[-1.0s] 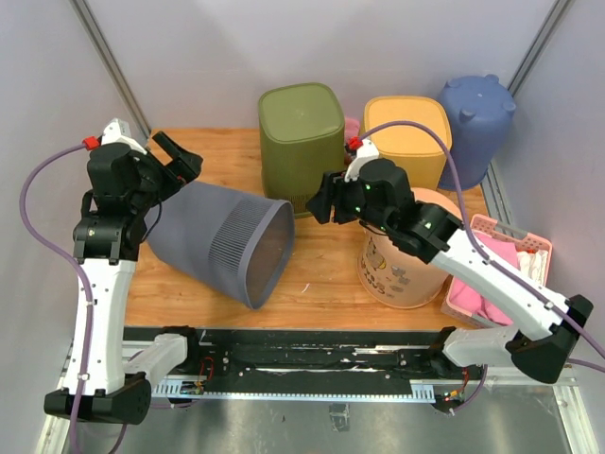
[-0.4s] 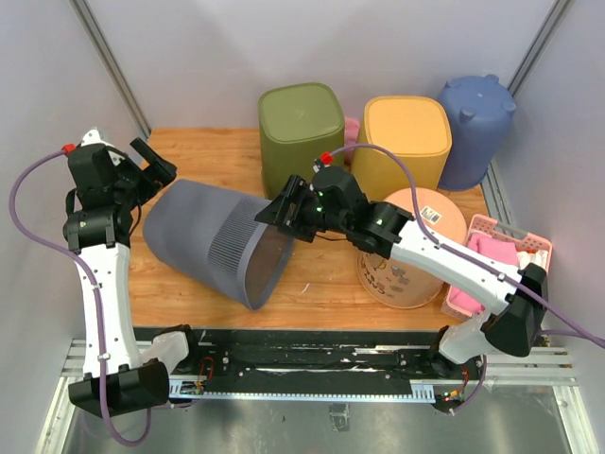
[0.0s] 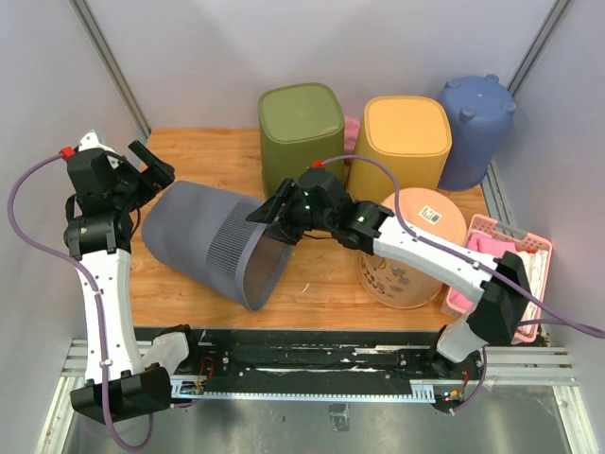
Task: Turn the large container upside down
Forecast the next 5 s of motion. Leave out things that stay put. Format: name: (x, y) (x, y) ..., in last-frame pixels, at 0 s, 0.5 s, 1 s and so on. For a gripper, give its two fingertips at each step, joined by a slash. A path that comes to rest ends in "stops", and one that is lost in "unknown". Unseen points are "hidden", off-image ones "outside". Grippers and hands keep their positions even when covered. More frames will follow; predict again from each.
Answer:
large gray bin: (218, 242) (212, 243) (207, 239) (204, 234) (201, 229) (202, 228) (198, 214) (198, 208) (202, 203) (209, 207) (213, 209)
robot's left gripper: (141, 189)/(170, 167) (138, 190)/(167, 168) (134, 187)/(165, 165) (132, 185)/(163, 163) (118, 171)/(155, 153) (139, 184)/(171, 167) (157, 160)/(168, 155) (178, 162)/(193, 155) (172, 162)/(197, 151) (162, 151)/(189, 141) (199, 142)/(230, 137)
robot's right gripper: (248, 219)/(262, 232) (229, 234)/(230, 235) (230, 233)/(231, 234) (246, 238)/(245, 238) (247, 239)/(247, 240) (249, 238)/(248, 238) (247, 236)/(247, 236) (243, 247)/(246, 253) (246, 244)/(259, 250) (261, 250)/(281, 251) (325, 185)/(357, 174)

